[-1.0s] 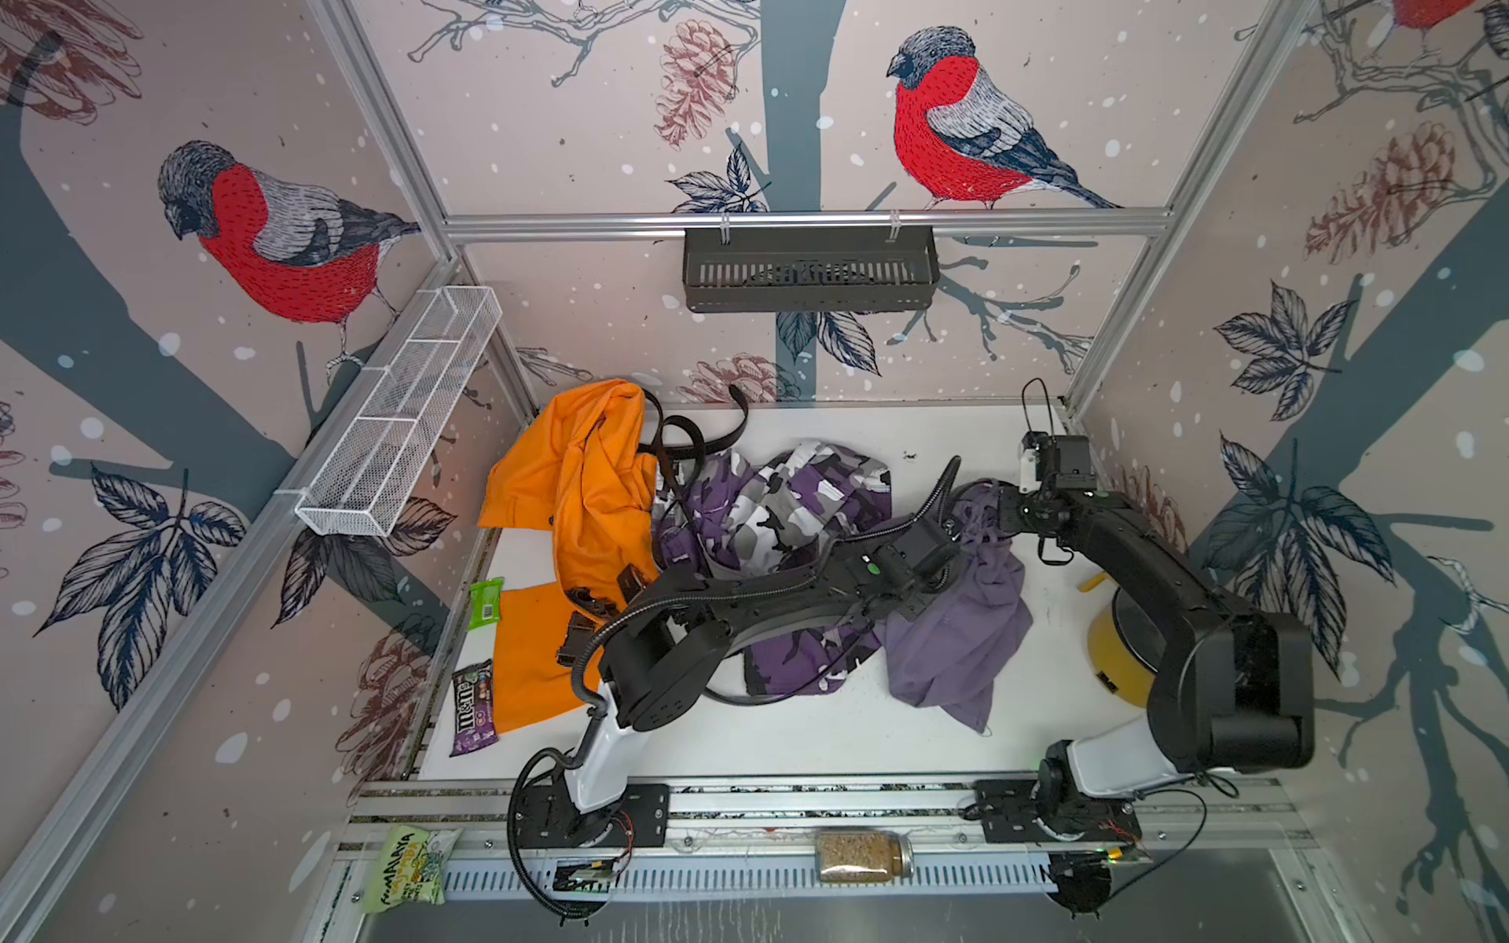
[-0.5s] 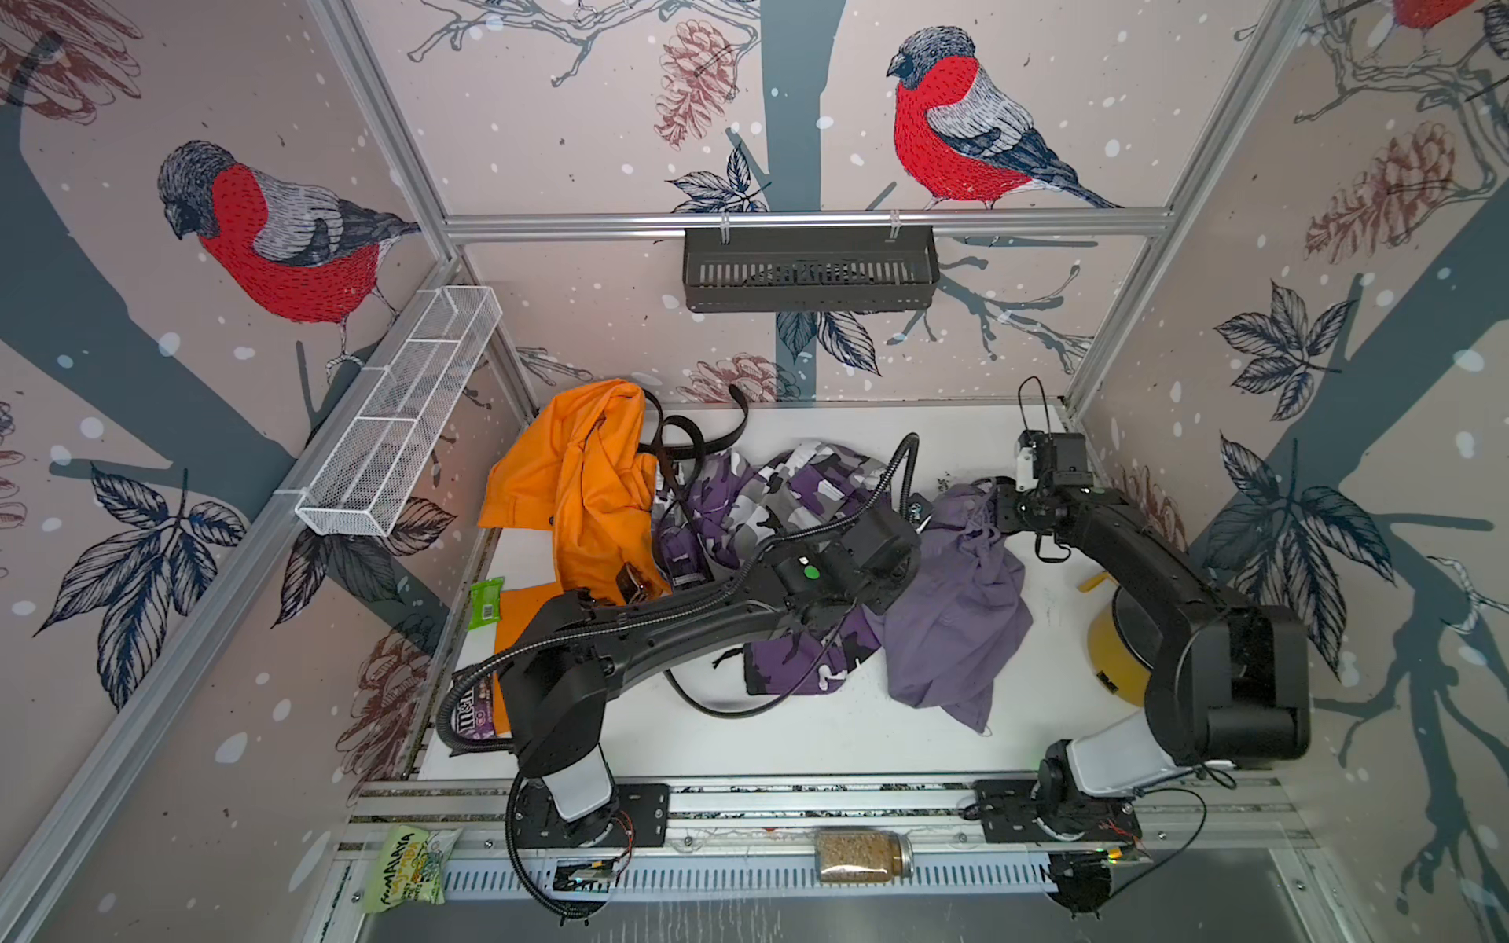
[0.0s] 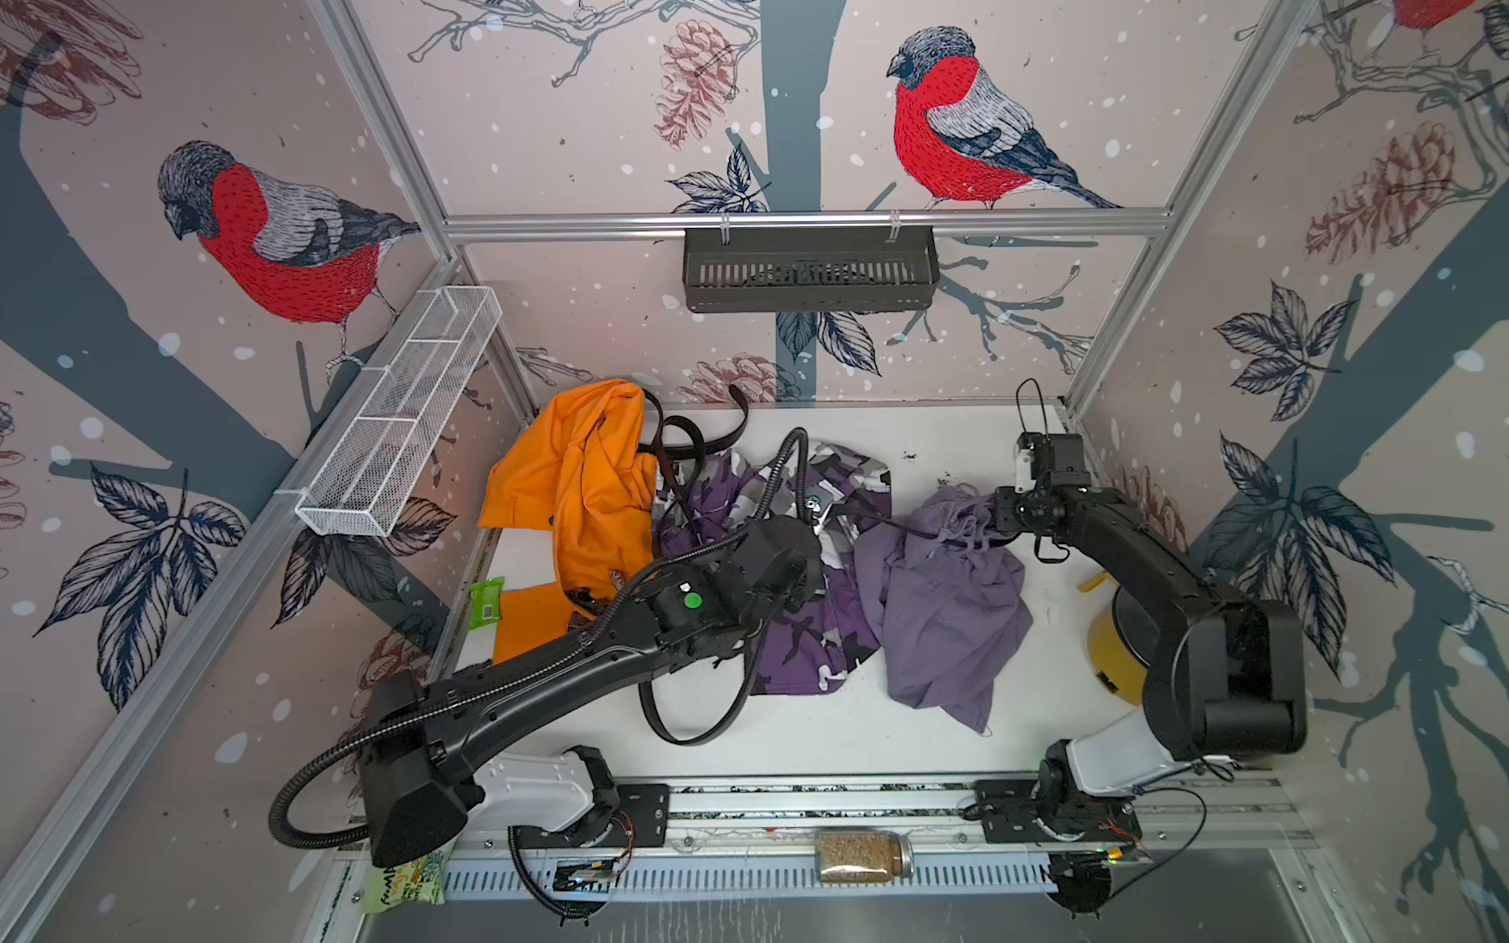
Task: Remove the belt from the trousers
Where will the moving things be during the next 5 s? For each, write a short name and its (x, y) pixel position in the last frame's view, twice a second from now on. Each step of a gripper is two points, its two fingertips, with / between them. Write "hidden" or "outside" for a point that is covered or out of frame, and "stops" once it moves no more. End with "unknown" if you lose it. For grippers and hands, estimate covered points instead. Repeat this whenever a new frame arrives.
black belt: (736, 606) (719, 589) (710, 575) (702, 557) (690, 545) (667, 534) (691, 546) (849, 433) (948, 479) (917, 529) (893, 535)
robot's left gripper: (795, 539)/(799, 541) (749, 519)/(753, 521) (702, 506)/(707, 508) (649, 495)/(655, 496) (617, 486)/(623, 487) (565, 483)/(571, 484) (620, 454)/(626, 455) (877, 325)/(882, 327) (953, 389)/(957, 391) (885, 447)/(904, 455) (811, 453)/(870, 475)
robot's right gripper: (1001, 509)/(1020, 510) (1000, 511)/(1019, 512) (1001, 511)/(1020, 512) (1003, 513)/(1022, 514) (1001, 521)/(1019, 522) (1020, 529)/(1039, 531) (992, 507)/(1029, 508) (995, 487)/(1052, 491) (1044, 492)/(1112, 508) (1057, 481)/(1127, 500) (1011, 498)/(1072, 507)

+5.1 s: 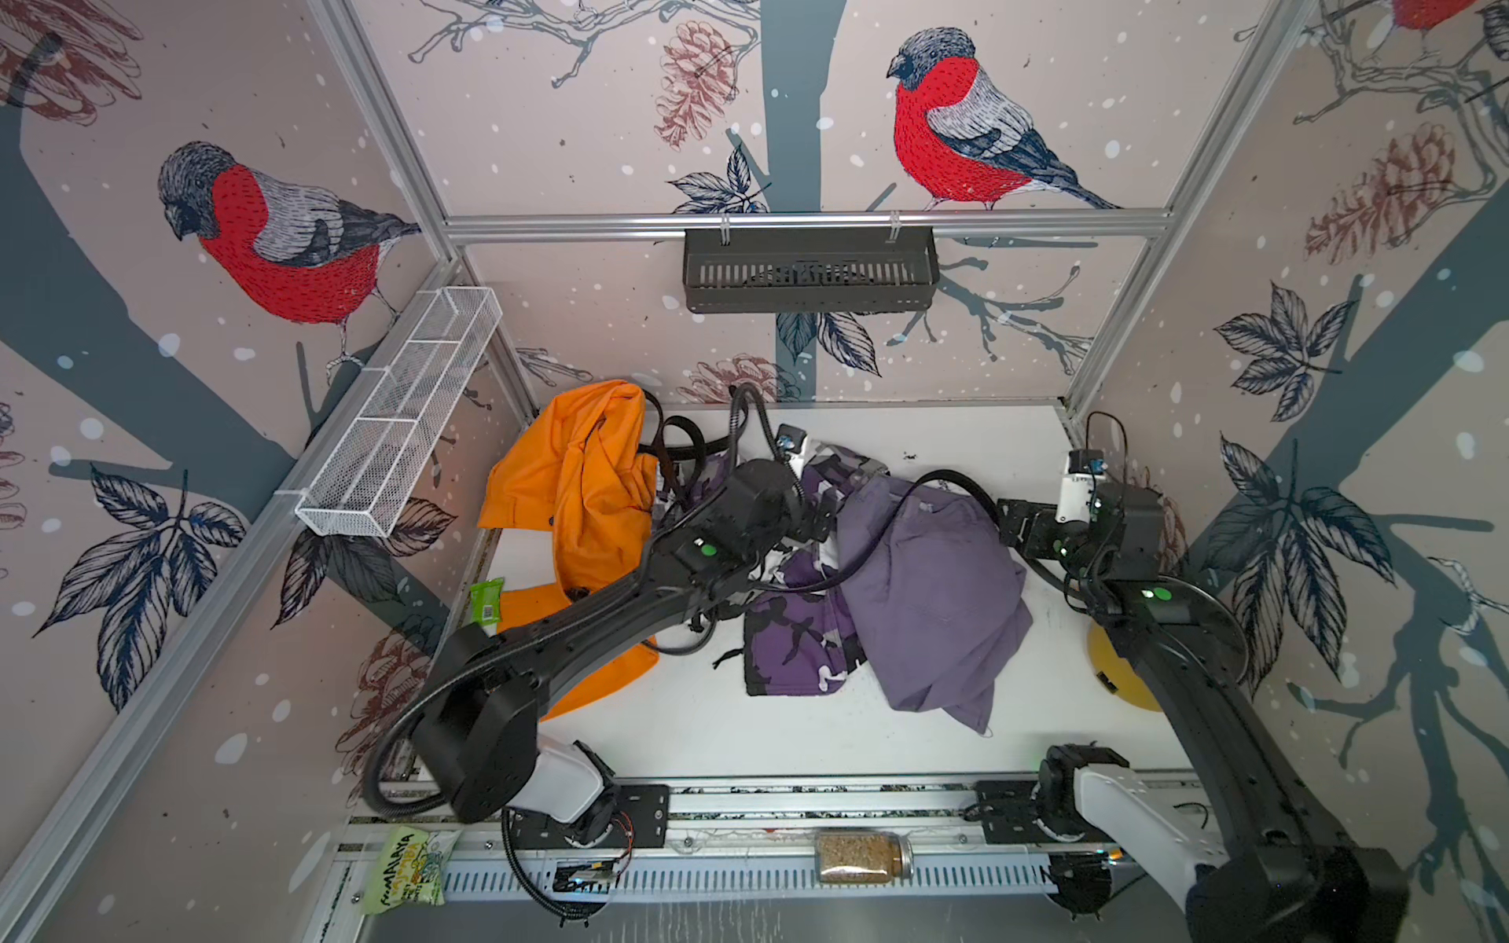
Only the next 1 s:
black belt: (887, 535) (849, 547) (849, 547)
robot's left gripper: (771, 469)/(830, 489) (615, 514)/(678, 518) (589, 531)/(650, 531)
robot's right gripper: (1000, 503)/(1060, 509) (975, 510)/(1033, 509) (976, 531)/(1032, 526)

